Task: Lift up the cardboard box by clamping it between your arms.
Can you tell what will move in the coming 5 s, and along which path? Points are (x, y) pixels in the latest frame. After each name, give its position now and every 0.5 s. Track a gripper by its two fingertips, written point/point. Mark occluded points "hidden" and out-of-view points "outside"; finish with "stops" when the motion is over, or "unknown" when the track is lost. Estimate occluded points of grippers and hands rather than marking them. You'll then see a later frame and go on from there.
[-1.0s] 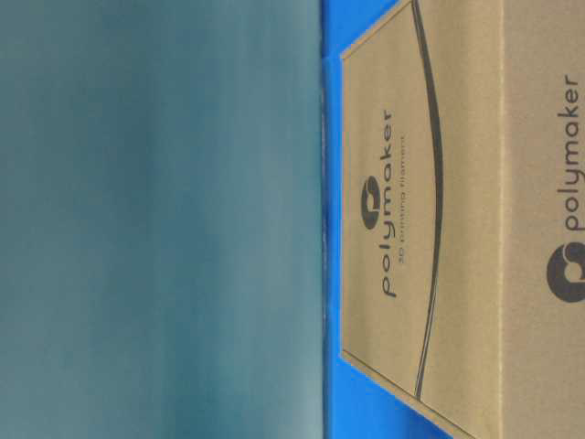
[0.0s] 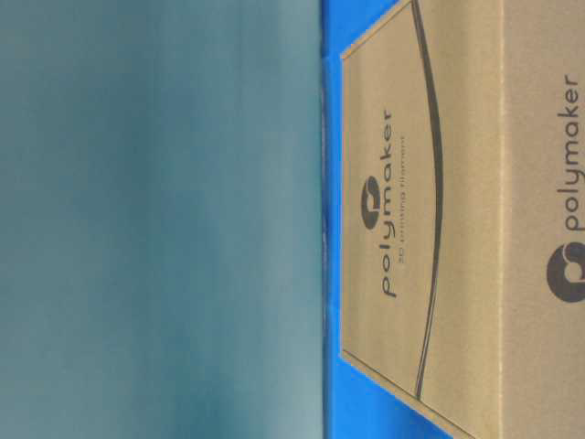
brown Polymaker cardboard box: (484, 216) (484, 216) (484, 216) (485, 215) (485, 214) (478, 215) (459, 219) (291, 214) (80, 211) (26, 212) (23, 212)
left gripper: outside outside outside outside outside (412, 401)/(438, 432) (387, 408)/(412, 437) (233, 410)/(238, 437) outside outside outside
right gripper: outside outside outside outside outside (409, 17)/(432, 0) (388, 22)/(409, 0) (228, 13)/(230, 0) outside outside outside

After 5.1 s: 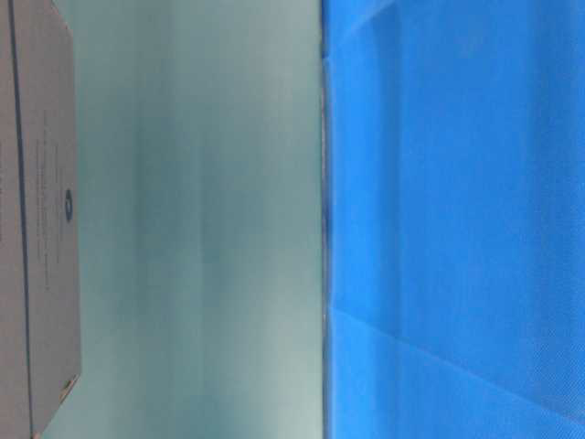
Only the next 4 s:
brown Polymaker cardboard box: (23, 212) (142, 210) (375, 214) (447, 209) (482, 210) stops
left gripper: outside (114, 405)/(110, 437) (298, 407)/(318, 437) (378, 393)/(406, 428) (415, 392)/(446, 426) (419, 396)/(449, 426) (419, 417)/(444, 434) outside outside
right gripper: outside outside (288, 13)/(302, 0) (369, 6)/(392, 0) (413, 10)/(436, 0) (413, 4)/(436, 0) outside outside outside

